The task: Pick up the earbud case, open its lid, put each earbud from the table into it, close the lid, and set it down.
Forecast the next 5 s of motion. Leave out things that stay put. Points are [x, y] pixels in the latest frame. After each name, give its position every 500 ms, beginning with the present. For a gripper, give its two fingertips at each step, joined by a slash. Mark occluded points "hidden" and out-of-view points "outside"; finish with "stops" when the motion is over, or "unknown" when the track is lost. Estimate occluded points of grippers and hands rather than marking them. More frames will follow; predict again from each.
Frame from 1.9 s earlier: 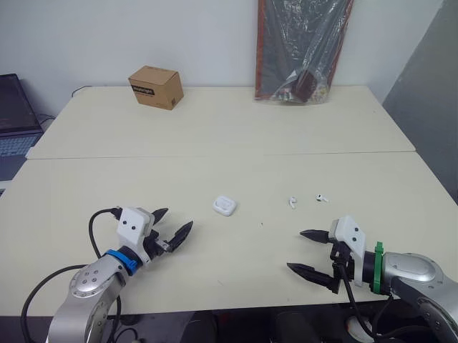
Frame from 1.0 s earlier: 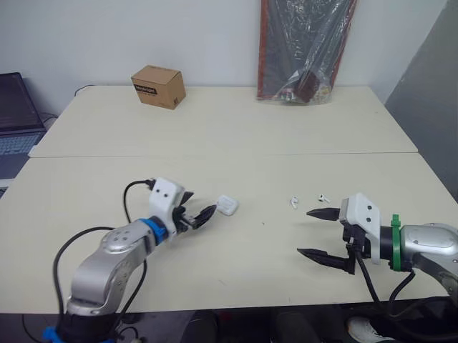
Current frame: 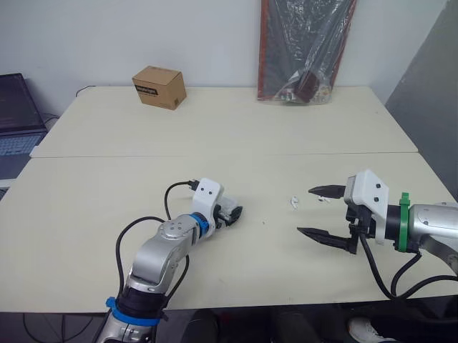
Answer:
white earbud case: [225, 206] [225, 206] [225, 206] [218, 203] [215, 191] [223, 172] [232, 167] [235, 169] [237, 172] [239, 175] [249, 189]
left gripper: [220, 195]/[243, 207] [223, 194]/[245, 205] [221, 199]/[240, 209] [213, 196]/[231, 206] [210, 184]/[227, 198] [220, 162]/[233, 184] [231, 155]/[241, 181] [234, 156]/[243, 184] [234, 157]/[243, 187] [235, 158]/[244, 191] [228, 171]/[231, 198]
right gripper: [308, 191]/[297, 228] [305, 189]/[293, 227] [305, 189]/[293, 227] [295, 180]/[283, 213] [274, 174]/[264, 191] [245, 174]/[239, 170] [236, 175]/[230, 172] [235, 176]/[230, 173] [237, 177]/[232, 176] [239, 179]/[234, 178] [252, 186]/[247, 196]

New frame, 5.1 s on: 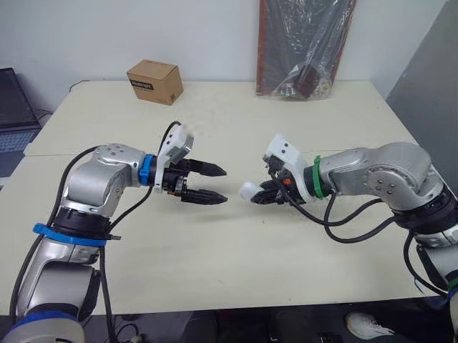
white earbud case: [251, 192] [240, 186] [238, 185] [236, 185] [235, 184] [231, 183] [227, 182] [231, 179] [235, 177] [233, 177] [233, 182]
left gripper: [227, 174]/[228, 199] [234, 177]/[235, 197] [233, 177]/[236, 196] [232, 177]/[236, 195] [231, 177]/[235, 193] [228, 178]/[232, 192] [225, 179]/[228, 191] [228, 177]/[231, 188] [232, 176]/[236, 187] [230, 177]/[234, 188] [230, 182]/[234, 194]
right gripper: [255, 187]/[250, 200] [245, 178]/[239, 194] [243, 178]/[238, 193] [241, 177]/[236, 193] [241, 176]/[236, 192] [242, 172]/[237, 191] [244, 167]/[238, 189] [245, 164]/[237, 186] [245, 163]/[235, 183] [243, 162]/[232, 182] [246, 154]/[234, 172]

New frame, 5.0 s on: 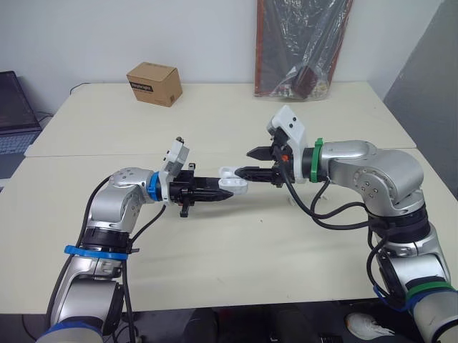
white earbud: [293, 202] [293, 202] [293, 202] [293, 202] [297, 211] [305, 225] [313, 239] stops
right gripper: [246, 154]/[234, 172] [285, 170]/[274, 186] [292, 184]/[279, 196] [296, 191]/[282, 201] [299, 202]/[288, 211] [303, 219]/[299, 228] [308, 236]/[310, 244] [312, 232]/[310, 245] [316, 228]/[310, 245] [317, 223]/[308, 242] [317, 223]/[305, 241]

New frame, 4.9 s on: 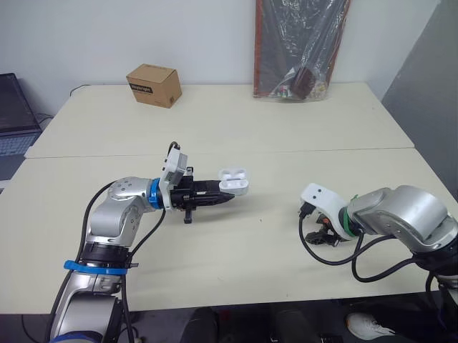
white earbud case: [234, 182] [235, 184] [235, 184] [235, 184] [235, 185] [235, 185] [234, 183] [232, 177] [236, 165] [241, 153] [244, 146]
white earbud: [313, 238] [313, 238] [313, 238] hidden hidden hidden hidden [270, 169] [260, 144] [248, 127] [238, 136]
left gripper: [232, 184]/[235, 196] [233, 186]/[237, 197] [233, 186]/[237, 197] [233, 186]/[236, 198] [233, 187]/[236, 198] [232, 187]/[236, 199] [232, 185]/[235, 197] [230, 179]/[234, 190] [234, 168]/[240, 177] [239, 157]/[245, 166] [242, 149]/[248, 158]
right gripper: [316, 222]/[305, 239] [318, 230]/[306, 249] [317, 229]/[308, 243] [315, 227]/[306, 243] [313, 228]/[306, 242] [307, 226]/[304, 231] [288, 185]/[284, 192] [274, 169]/[268, 175] [262, 140]/[254, 145] [250, 124]/[243, 127] [240, 133]/[235, 134]

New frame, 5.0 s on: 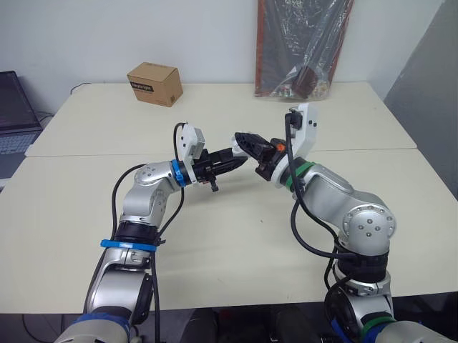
white earbud case: [244, 146] [246, 142] [248, 138] [250, 134] [254, 131] [256, 125] [254, 122] [250, 121] [243, 132] [242, 139] [242, 142]
white earbud: [238, 136] hidden hidden hidden hidden hidden hidden [246, 124] [240, 131] hidden hidden
left gripper: [242, 149]/[248, 158] [244, 146]/[250, 155] [246, 143]/[252, 152] [248, 140]/[254, 149] [251, 137]/[259, 145] [254, 132]/[261, 140] [251, 130]/[259, 138] [246, 129]/[256, 138] [239, 138]/[250, 146] [238, 145]/[246, 152] [237, 148]/[244, 155]
right gripper: [240, 133]/[235, 134] [241, 131]/[236, 132] [243, 130]/[237, 131] [244, 129]/[238, 129] [248, 125]/[243, 126] [251, 121]/[246, 122] [263, 127]/[246, 123] [267, 130]/[250, 126] [258, 135]/[253, 136] [240, 143]/[237, 146] [234, 146]/[230, 149]

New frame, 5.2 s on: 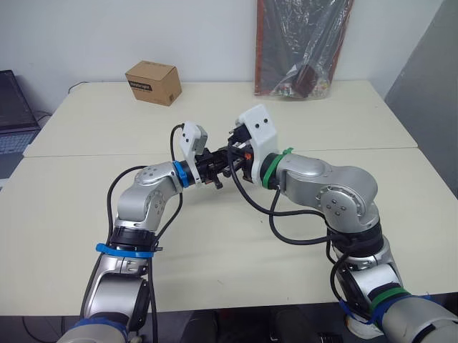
white earbud case: [242, 141] [243, 141] [242, 141] [238, 141] [239, 141] [239, 142] [238, 143] [237, 146] [234, 155] [232, 161] [233, 161]
white earbud: hidden hidden [237, 144] [234, 144] [235, 144] [234, 145] [234, 147] [232, 149] [228, 156] [225, 161] [226, 161]
left gripper: [238, 148]/[245, 155] [238, 147]/[245, 155] [238, 148]/[245, 155] [234, 147]/[241, 155] [235, 147]/[242, 155] [235, 148]/[242, 156] [235, 149]/[242, 158] [234, 151]/[241, 160] [231, 159]/[238, 169] [229, 164]/[235, 176] [230, 164]/[236, 175]
right gripper: [234, 145]/[230, 149] [237, 145]/[233, 148] [237, 147]/[234, 151] [239, 150]/[235, 153] [233, 147]/[229, 151] [231, 148]/[228, 152] [231, 151]/[227, 155] [241, 156]/[235, 161] [291, 171]/[277, 180] [331, 184]/[310, 197] [328, 187]/[309, 200]

